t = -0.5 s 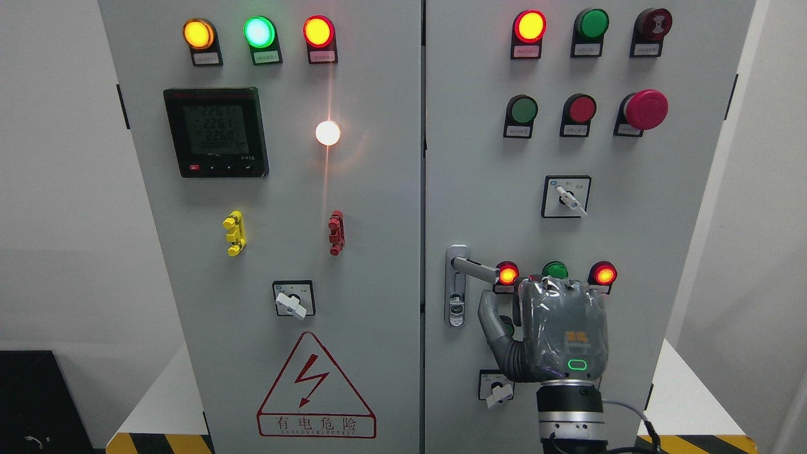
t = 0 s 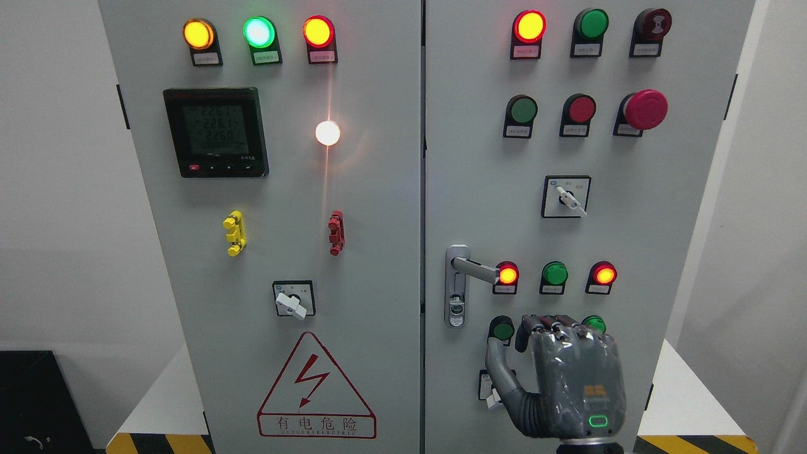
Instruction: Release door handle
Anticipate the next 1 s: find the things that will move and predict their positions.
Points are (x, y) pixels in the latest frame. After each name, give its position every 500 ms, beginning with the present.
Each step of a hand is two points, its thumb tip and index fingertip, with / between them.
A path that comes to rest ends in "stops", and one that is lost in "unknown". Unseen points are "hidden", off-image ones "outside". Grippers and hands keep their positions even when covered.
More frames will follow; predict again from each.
five-fingered robot hand: (493, 340)/(520, 346) (514, 368)/(533, 327) (541, 372)/(566, 300)

